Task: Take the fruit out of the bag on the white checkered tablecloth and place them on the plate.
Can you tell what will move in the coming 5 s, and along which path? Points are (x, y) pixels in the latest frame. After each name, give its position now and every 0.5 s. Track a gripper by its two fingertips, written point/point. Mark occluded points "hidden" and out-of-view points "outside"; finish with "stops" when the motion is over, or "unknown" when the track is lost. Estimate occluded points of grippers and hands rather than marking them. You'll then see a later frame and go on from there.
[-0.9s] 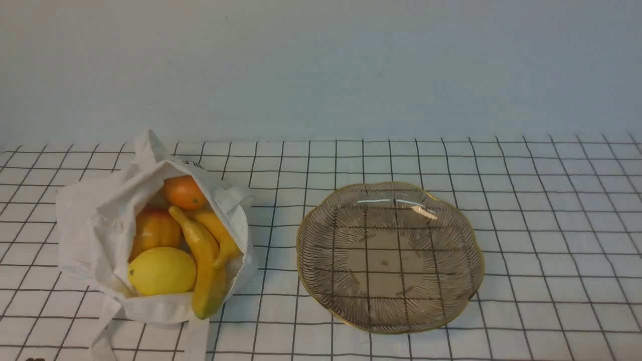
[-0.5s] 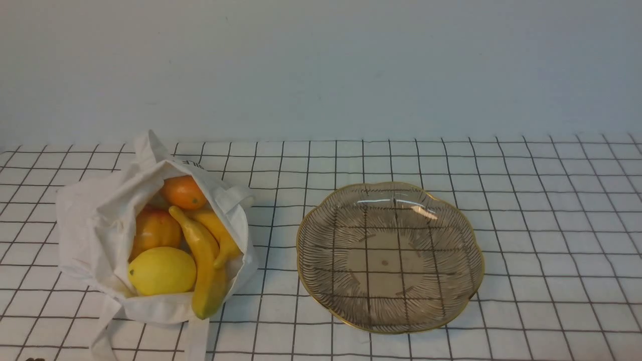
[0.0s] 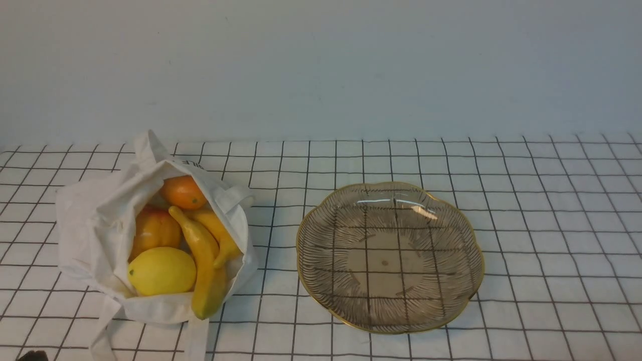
yellow banana: (206, 261) (206, 261) (206, 261) (206, 261) (206, 261) (204, 262) (189, 252) (180, 246) (320, 209) (355, 238) (364, 252)
robot's left gripper: outside outside (80, 259)/(80, 259) (181, 274)/(181, 274) (191, 261)/(219, 266) (189, 303)/(217, 307) (170, 295)/(196, 297) (153, 300)/(182, 303) (302, 252)/(322, 255) (340, 271)/(369, 275) (261, 241)/(280, 243)

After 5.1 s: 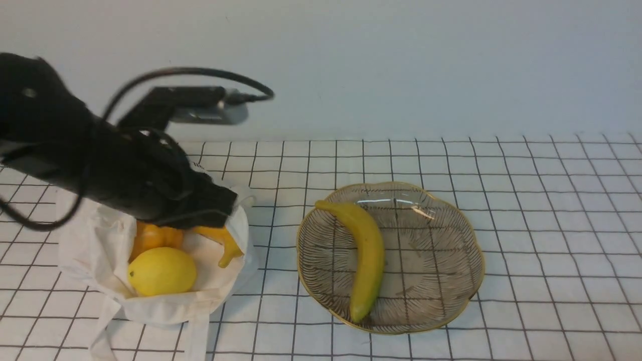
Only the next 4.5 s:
robot's left gripper: (222, 220)/(227, 221) outside outside outside (41, 340)/(42, 340) outside stops

